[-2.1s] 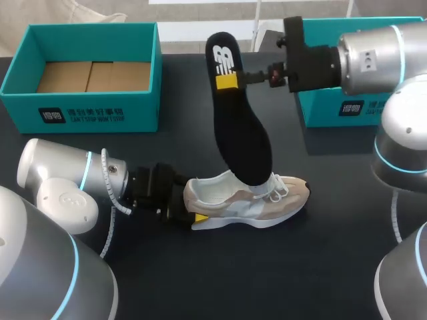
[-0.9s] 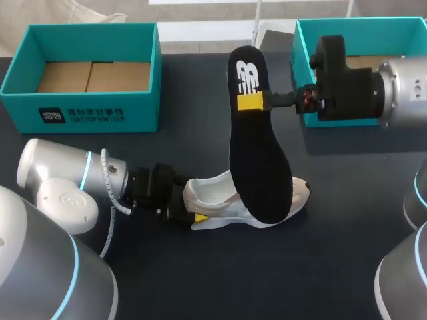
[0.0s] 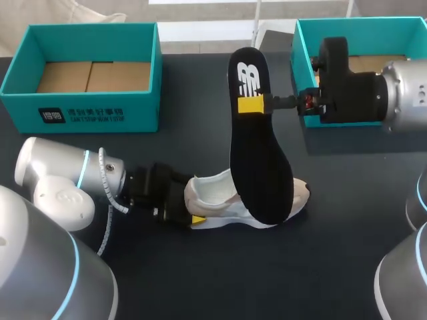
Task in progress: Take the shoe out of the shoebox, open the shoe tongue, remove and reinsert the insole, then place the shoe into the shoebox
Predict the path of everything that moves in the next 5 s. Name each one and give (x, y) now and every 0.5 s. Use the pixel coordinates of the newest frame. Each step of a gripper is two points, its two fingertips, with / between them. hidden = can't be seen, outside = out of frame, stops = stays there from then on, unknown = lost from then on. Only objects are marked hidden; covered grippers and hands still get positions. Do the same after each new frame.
beige and white sneaker: (246, 201) (246, 201) (246, 201) (246, 201) (246, 201) (246, 201) (246, 201) (246, 201) (246, 201) (244, 191) (234, 180)
robot's left gripper: (205, 192)/(205, 222) (198, 187)/(197, 217) (196, 184)/(195, 215) (191, 179)/(194, 211) (193, 179)/(198, 212) (194, 175)/(199, 207) (205, 158)/(212, 188) (227, 170)/(230, 184) (233, 188)/(234, 192) (235, 180)/(235, 181) (231, 169)/(230, 170)

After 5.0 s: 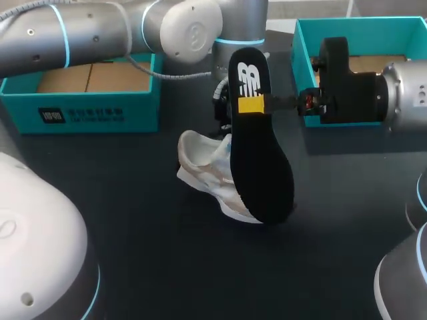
beige and white sneaker: (234, 180) (234, 185) (234, 190) (233, 196) (231, 201) stops
black and blue insole: (258, 140) (258, 140) (258, 140) (258, 140) (258, 140) (262, 139) (281, 133) (300, 127) (306, 127) (299, 125) (287, 119)
robot's left gripper: (231, 169)/(230, 170) (229, 167)/(228, 168) (240, 172)/(238, 172) (235, 191)/(234, 191) (248, 194)/(235, 193) (275, 139)/(240, 145) (268, 98)/(230, 113) (236, 80)/(200, 101) (211, 73)/(177, 101) (205, 73)/(178, 106) (205, 78)/(189, 114)
robot's right gripper: (238, 110)/(238, 110) (238, 110)/(238, 110) (238, 110)/(238, 110) (238, 110)/(238, 110) (238, 110)/(238, 110) (238, 110)/(238, 110) (245, 101)/(245, 101) (289, 80)/(289, 80) (293, 93)/(293, 94) (290, 90)/(290, 91) (277, 88)/(277, 89)

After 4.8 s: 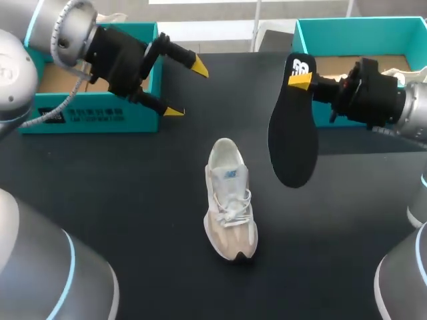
black and blue insole: (294, 122) (275, 114) (264, 119) (248, 124) (232, 129) (218, 132) (212, 130) (205, 128) (200, 127) (198, 126) (196, 125)
robot's left gripper: (206, 79)/(185, 113) (201, 85)/(194, 119) (195, 93)/(200, 128) (204, 110)/(209, 138) (224, 117)/(225, 143) (227, 128)/(227, 137) (222, 131)/(222, 133) (216, 128)/(216, 130) (201, 127)/(201, 129) stops
robot's right gripper: (288, 86)/(288, 86) (269, 79)/(269, 81) (256, 85)/(256, 86) (251, 88)/(251, 89) (225, 99)/(225, 101) (216, 102)/(216, 103) (218, 100)/(218, 101) (224, 101)/(224, 118) (253, 104)/(253, 132) (264, 102)/(264, 130) (264, 102)/(264, 130)

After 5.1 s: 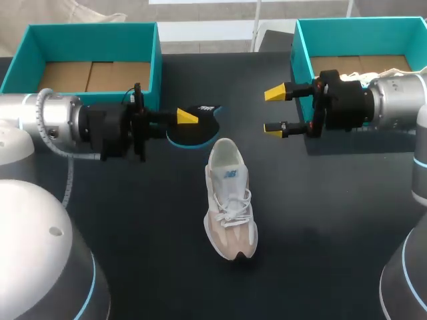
black and blue insole: (195, 125) (193, 115) (191, 104) (191, 100) (197, 112) (203, 125) (206, 127) (208, 129) stops
robot's left gripper: (197, 125)/(197, 128) (194, 117)/(194, 121) (193, 113)/(193, 115) (193, 95)/(193, 96) (196, 107)/(196, 107) (203, 116)/(203, 114) (207, 117)/(207, 115) stops
robot's right gripper: (264, 102)/(264, 130) (264, 102)/(264, 130) (264, 102)/(264, 130) (264, 102)/(264, 130) (264, 102)/(264, 130) (260, 103)/(263, 131) (237, 103)/(256, 130) (235, 107)/(259, 130) (205, 102)/(240, 118) (186, 102)/(227, 110) (185, 101)/(232, 106)

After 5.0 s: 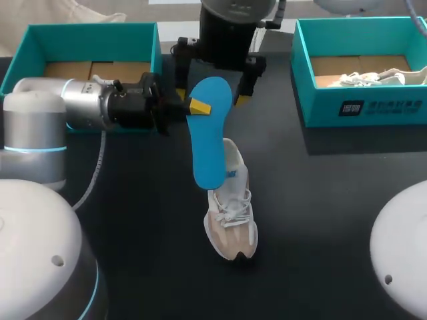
black and blue insole: (209, 131) (209, 131) (209, 131) (209, 131) (209, 131) (209, 131) (209, 131) (209, 131) (209, 131) (204, 115) (199, 93)
robot's left gripper: (210, 115)/(210, 113) (210, 115)/(210, 113) (210, 115)/(210, 113) (210, 115)/(209, 113) (210, 115)/(209, 113) (210, 115)/(209, 113) (210, 115)/(209, 113) (210, 115)/(209, 113) (210, 115)/(209, 113) (204, 103)/(204, 102) (197, 81)/(196, 81)
robot's right gripper: (185, 101)/(232, 106) (180, 102)/(227, 104) (178, 102)/(225, 103) (178, 94)/(226, 99) (203, 99)/(244, 109) (231, 97)/(264, 115) (241, 100)/(259, 123) (256, 104)/(259, 128) (257, 108)/(257, 133) stops

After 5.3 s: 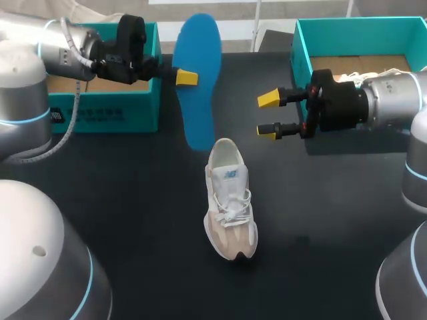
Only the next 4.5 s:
black and blue insole: (197, 79) (197, 77) (195, 64) (193, 71) (191, 79) (193, 83) (196, 88) (208, 97) (219, 99) (225, 98)
robot's left gripper: (198, 81)/(197, 81) (197, 80)/(197, 81) (196, 73)/(195, 75) (195, 77)/(195, 80) (195, 82)/(194, 85) (194, 85)/(195, 88) (194, 89)/(195, 91) (206, 103)/(206, 105) (222, 104)/(222, 106) (228, 105)/(228, 107)
robot's right gripper: (258, 108)/(257, 133) (258, 108)/(257, 132) (258, 107)/(257, 132) (258, 108)/(257, 132) (258, 107)/(257, 132) (257, 107)/(257, 132) (257, 107)/(257, 132) (239, 106)/(241, 132) (225, 113)/(226, 126) (220, 115)/(221, 123)

